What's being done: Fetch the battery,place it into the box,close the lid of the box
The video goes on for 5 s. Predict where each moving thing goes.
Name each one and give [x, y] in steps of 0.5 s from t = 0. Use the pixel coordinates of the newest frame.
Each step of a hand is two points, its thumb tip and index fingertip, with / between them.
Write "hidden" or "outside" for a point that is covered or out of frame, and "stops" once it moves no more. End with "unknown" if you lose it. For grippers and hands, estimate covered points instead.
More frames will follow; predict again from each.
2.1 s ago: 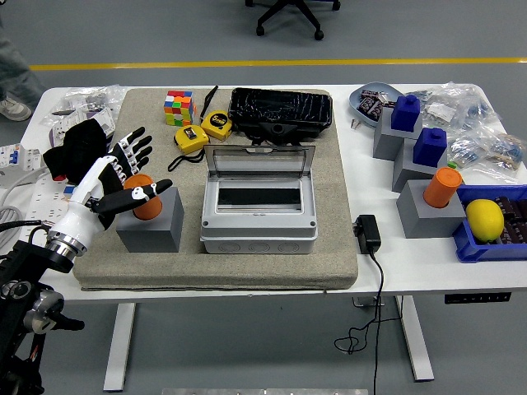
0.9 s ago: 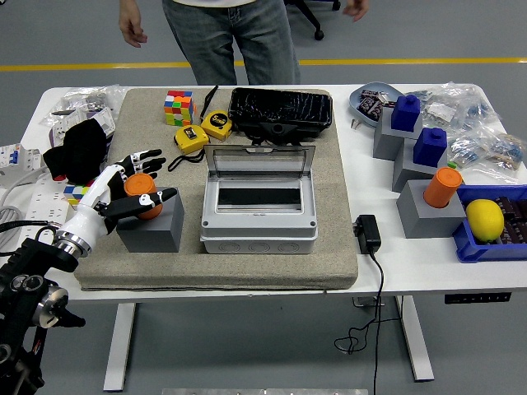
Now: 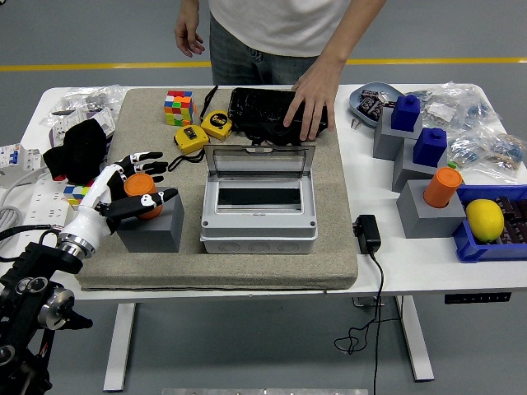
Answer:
orange cylindrical battery: [143, 197] [143, 197] [143, 197] [143, 197] [143, 197] [143, 197] [146, 197] [145, 197] [141, 198] [134, 193] [134, 176]
black and white robot hand: [177, 191]/[162, 154] [178, 190]/[164, 160] [180, 192]/[166, 163] [178, 189]/[166, 163] [177, 184]/[164, 162] [178, 185]/[166, 164] [183, 190]/[172, 169] [182, 190]/[167, 180] [181, 187]/[160, 182] [179, 180]/[152, 172] [182, 166]/[154, 158]
human hand on the left: [202, 42]/[203, 50] [205, 45]/[204, 54] [200, 46]/[200, 54] [184, 41]/[183, 48] [187, 38]/[185, 45] [193, 21]/[189, 28] outside outside outside outside outside
human hand on the right: [293, 89]/[286, 124] [287, 77]/[287, 114] [254, 108]/[257, 132] [248, 128]/[250, 150] [249, 135]/[250, 161] [250, 137]/[249, 164] [248, 130]/[249, 164] [246, 126]/[249, 164] stops

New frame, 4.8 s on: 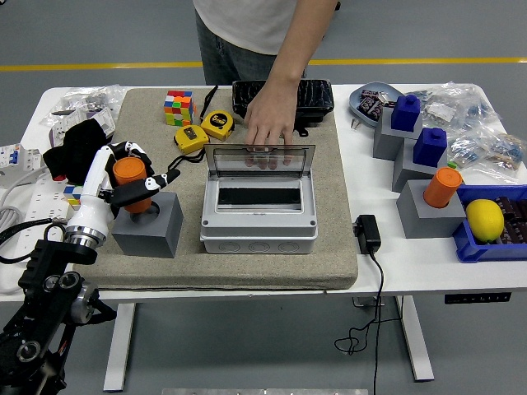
orange cylindrical battery: [133, 185] [135, 161] [182, 171] [218, 179] [241, 186] [252, 188] [254, 181] [258, 181] [259, 184] [261, 186] [266, 195]
black and white robot hand: [179, 172]/[151, 164] [187, 158]/[158, 149] [235, 185]/[208, 165] [270, 197]/[246, 176] [290, 205]/[268, 185] [300, 208]/[278, 188] [302, 199]/[279, 182] [310, 196]/[282, 182] [311, 196]/[281, 184] [313, 197]/[282, 186] [313, 200]/[291, 180]

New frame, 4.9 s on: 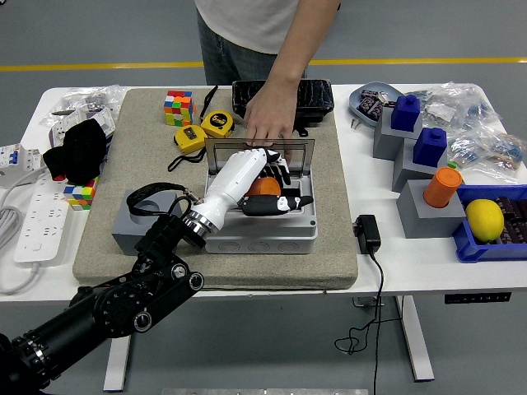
orange cylindrical battery: [263, 193] [275, 202] [277, 203] stops
transparent hinged box lid: [259, 157] [259, 156] [259, 156] [259, 156] [259, 156] [259, 156] [259, 157] [259, 168] [260, 183] [260, 192] [260, 193]
black and white robot hand: [313, 199]/[289, 183] [314, 202]/[299, 171] [325, 183]/[307, 153] [330, 162]/[309, 128] [305, 141]/[284, 92] [284, 161]/[258, 109] [292, 182]/[273, 136] [308, 197]/[286, 157] [312, 215]/[289, 177] [318, 219]/[296, 180] [301, 128]/[297, 93]
human hand on the right: [245, 125]/[249, 164] [245, 125]/[249, 164] [249, 128]/[250, 163] [252, 130]/[250, 163] [254, 132]/[250, 163] [253, 133]/[250, 163] [253, 131]/[250, 163] [252, 131]/[250, 162] [251, 134]/[250, 160] [249, 131]/[250, 158] [185, 68]/[211, 77]

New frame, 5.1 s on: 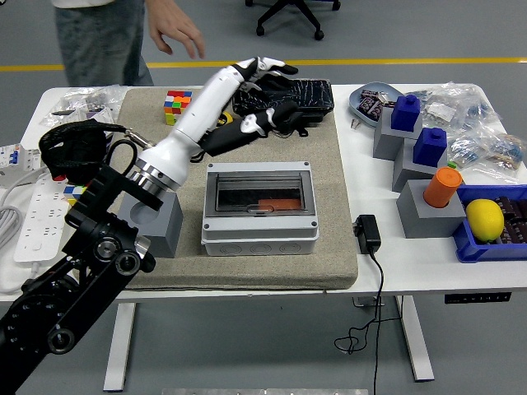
black and white robot hand: [296, 105]/[297, 71] [113, 102]/[123, 52] [28, 104]/[43, 65] [54, 104]/[70, 94] [62, 105]/[85, 103] [85, 112]/[109, 113] [93, 111]/[116, 112] [97, 109]/[121, 110] [99, 105]/[122, 105] [97, 100]/[120, 100] [100, 100]/[127, 109]

